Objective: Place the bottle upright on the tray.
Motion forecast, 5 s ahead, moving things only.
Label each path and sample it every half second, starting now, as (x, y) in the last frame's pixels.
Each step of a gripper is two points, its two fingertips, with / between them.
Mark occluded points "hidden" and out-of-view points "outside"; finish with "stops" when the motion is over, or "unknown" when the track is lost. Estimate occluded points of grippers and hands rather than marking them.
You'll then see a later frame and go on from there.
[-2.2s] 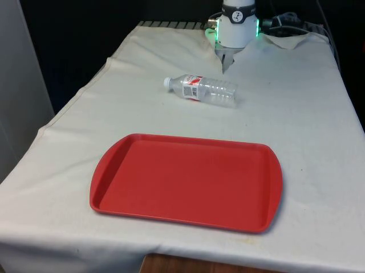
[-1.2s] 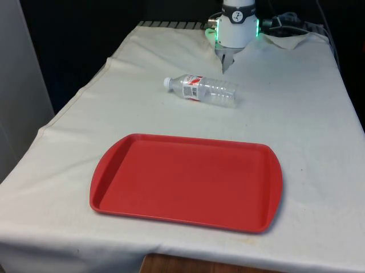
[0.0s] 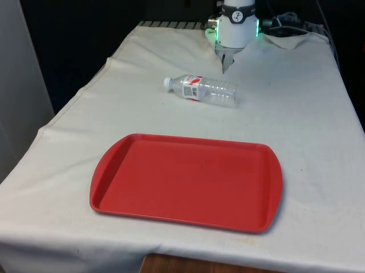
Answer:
black two-finger gripper: (217, 16)/(188, 7) (216, 22)/(189, 13) (215, 28)/(190, 19) (214, 35)/(191, 24) (211, 39)/(190, 28) (208, 43)/(190, 32) (206, 46)/(189, 35) (203, 46)/(188, 35) (203, 47)/(189, 37) (203, 50)/(192, 41) (203, 53)/(195, 44)

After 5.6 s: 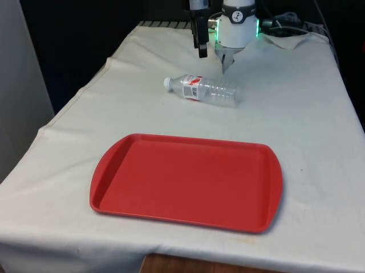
black two-finger gripper: (203, 57)/(197, 47) (203, 57)/(199, 47) (202, 57)/(200, 48) (201, 57)/(201, 48) (199, 57)/(201, 48) (198, 58)/(202, 49) (196, 59)/(202, 49) (192, 62)/(200, 52) (189, 66)/(199, 56) (186, 70)/(197, 60) (183, 72)/(196, 62)

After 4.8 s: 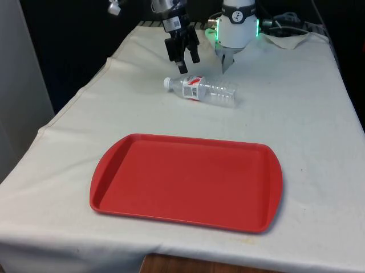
black two-finger gripper: (184, 72)/(196, 62) (181, 72)/(195, 62) (178, 72)/(193, 62) (178, 73)/(194, 62) (179, 75)/(195, 65) (179, 79)/(195, 68) (179, 83)/(196, 72) (181, 85)/(198, 73) (181, 87)/(200, 76) (182, 92)/(200, 79) (183, 94)/(200, 80)

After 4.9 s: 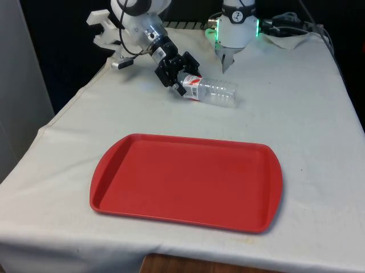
clear plastic bottle with red and white label: (202, 90) (202, 90) (202, 90) (202, 90) (201, 89) (200, 89) (196, 88) (190, 86) (184, 83) (178, 81) (175, 81)
black two-finger gripper: (183, 94)/(200, 80) (183, 95)/(200, 81) (184, 96)/(200, 82) (188, 93)/(198, 84) (191, 91)/(197, 85) (190, 90)/(196, 85) (186, 90)/(192, 84) (181, 87)/(188, 82) (174, 85)/(181, 79) (169, 82)/(176, 77) (164, 82)/(172, 76)

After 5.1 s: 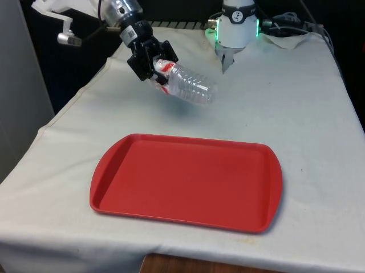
clear plastic bottle with red and white label: (174, 81) (169, 84) (165, 89) (160, 95) (155, 102) (151, 105) (147, 98) (145, 98) (143, 102) (142, 107) (141, 115)
black two-finger gripper: (164, 82)/(172, 76) (160, 86)/(167, 79) (155, 91)/(162, 84) (149, 97)/(157, 90) (143, 104)/(151, 96) (139, 107)/(147, 100) (133, 100)/(142, 92) (131, 99)/(139, 91) (130, 102)/(137, 94) (129, 107)/(136, 98) (129, 115)/(136, 106)

